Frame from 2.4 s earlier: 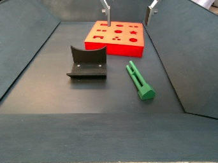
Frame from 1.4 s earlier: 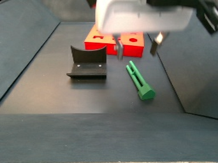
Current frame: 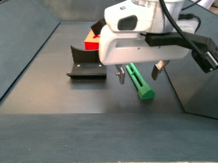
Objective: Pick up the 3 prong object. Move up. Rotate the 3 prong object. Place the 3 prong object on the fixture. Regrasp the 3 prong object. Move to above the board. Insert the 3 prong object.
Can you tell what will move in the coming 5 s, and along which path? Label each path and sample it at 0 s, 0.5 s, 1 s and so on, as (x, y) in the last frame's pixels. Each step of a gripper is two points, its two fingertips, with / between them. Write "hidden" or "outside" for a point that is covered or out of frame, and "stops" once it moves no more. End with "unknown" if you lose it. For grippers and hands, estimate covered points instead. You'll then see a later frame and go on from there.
green three-prong object: (141, 82) (141, 82) (141, 82) (143, 82) (144, 82) (145, 82) (148, 76) (140, 52) (139, 44) (144, 44) (150, 46)
gripper: (123, 82)/(151, 78) (128, 93)/(154, 90) (136, 93)/(162, 91) (142, 95)/(154, 94) (142, 95)/(154, 94) (144, 97)/(156, 96) (145, 89)/(158, 88) (137, 66)/(150, 65) (133, 54)/(146, 55) (134, 53)/(147, 56) (134, 52)/(146, 57)

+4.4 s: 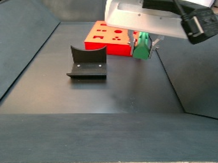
green three-prong object: (143, 44) (149, 46) (155, 47) (159, 50) (164, 54) (167, 58) (163, 60) (157, 63) (151, 65) (148, 67) (144, 82)
gripper: (134, 54)/(147, 56) (134, 53)/(146, 57) (136, 52)/(145, 58) (137, 52)/(143, 58) (139, 52)/(141, 58) (142, 52)/(139, 58) (144, 53)/(136, 57) (145, 54)/(135, 56) (146, 55)/(134, 55) (147, 57)/(134, 56) (144, 69)/(132, 69)

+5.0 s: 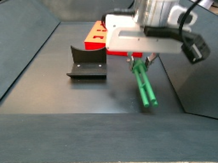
green three-prong object: (144, 82) (141, 90) stops
gripper: (144, 69)/(132, 69) (141, 78)/(130, 78) (148, 74)/(124, 73) (152, 61)/(125, 60) (154, 52)/(127, 54) (151, 51)/(130, 58) (147, 49)/(134, 61) (142, 48)/(139, 63) (137, 47)/(145, 63) (133, 48)/(149, 63) (130, 49)/(153, 61)

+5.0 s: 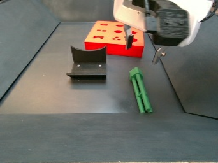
green three-prong object: (140, 89) (140, 89) (140, 89) (140, 89) (140, 89) (141, 87) (142, 81) (143, 75) (146, 61) (153, 41) (149, 22)
gripper: (130, 49)/(153, 61) (127, 51)/(155, 59) (126, 53)/(155, 57) (126, 57)/(154, 59) (125, 69)/(151, 70) (124, 78)/(149, 79) (131, 76)/(142, 77) (132, 66)/(144, 66) (134, 52)/(147, 53) (138, 34)/(152, 35) (132, 18)/(147, 19)

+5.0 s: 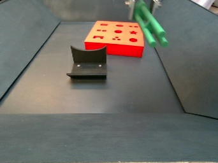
green three-prong object: (149, 22) (133, 12) (119, 15) (105, 19) (91, 22) (91, 23) (91, 35) (91, 50) (89, 51) stops
gripper: (132, 18)/(147, 19) (119, 8)/(134, 9) (106, 1)/(121, 2) (97, 10)/(109, 10) (84, 12)/(96, 11) (84, 10)/(96, 9) (84, 16)/(96, 16) (85, 35)/(96, 35) (85, 37)/(95, 37) (77, 34)/(101, 35) (74, 14)/(100, 15)

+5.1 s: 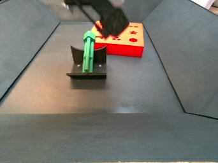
gripper: (73, 10)/(100, 10) outside outside outside outside outside outside outside outside outside outside

